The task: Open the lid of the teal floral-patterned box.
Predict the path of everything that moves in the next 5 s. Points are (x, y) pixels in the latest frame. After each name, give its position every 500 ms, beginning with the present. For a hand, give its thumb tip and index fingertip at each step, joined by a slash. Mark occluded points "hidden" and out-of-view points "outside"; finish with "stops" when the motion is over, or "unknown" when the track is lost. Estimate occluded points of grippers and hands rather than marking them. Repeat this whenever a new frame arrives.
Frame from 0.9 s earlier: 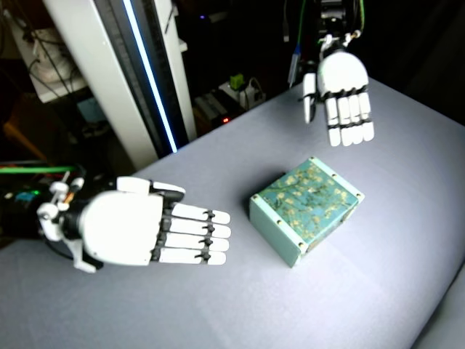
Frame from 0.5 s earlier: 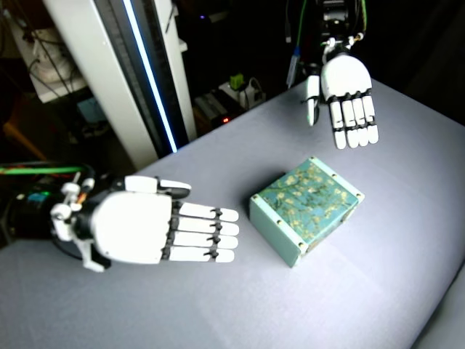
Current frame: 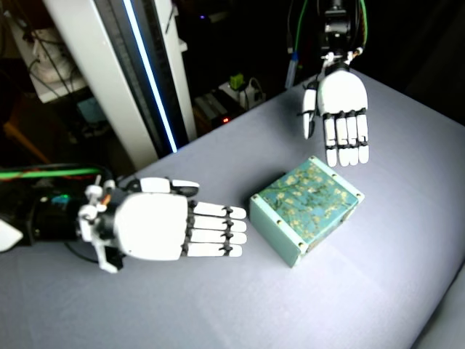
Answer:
teal floral box: (305, 209) (305, 209) (306, 210) (307, 212) (310, 212) (314, 211) (316, 209) (315, 205) (318, 207) stops
left robot hand: (198, 187)/(245, 213) (204, 184)/(252, 211) (208, 183)/(256, 211) (210, 186)/(258, 213) (214, 182)/(264, 214) (219, 177)/(270, 213) (225, 174)/(280, 215) (236, 177)/(294, 223) (250, 191)/(308, 241) (252, 193)/(310, 244) (253, 190)/(311, 238)
right robot hand: (307, 137)/(332, 165) (301, 142)/(325, 169) (300, 144)/(325, 172) (302, 145)/(329, 173) (307, 144)/(338, 172) (311, 144)/(348, 169) (316, 143)/(361, 167) (322, 145)/(376, 166) (327, 153)/(387, 175) (332, 155)/(389, 177) (337, 153)/(393, 174)

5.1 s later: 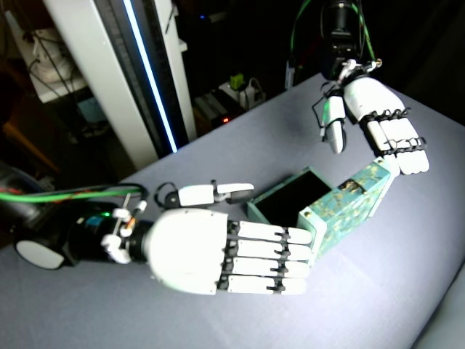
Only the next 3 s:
teal floral box: (320, 209) (322, 209) (327, 210) (333, 211) stops
left robot hand: (253, 189)/(311, 237) (253, 189)/(313, 238) (258, 193)/(318, 240) (262, 196)/(321, 241) (262, 192)/(322, 235) stops
right robot hand: (338, 152)/(394, 174) (341, 152)/(400, 173) (347, 153)/(409, 174) (353, 153)/(418, 174) (350, 155)/(417, 175) (351, 155)/(416, 176) (357, 153)/(423, 173)

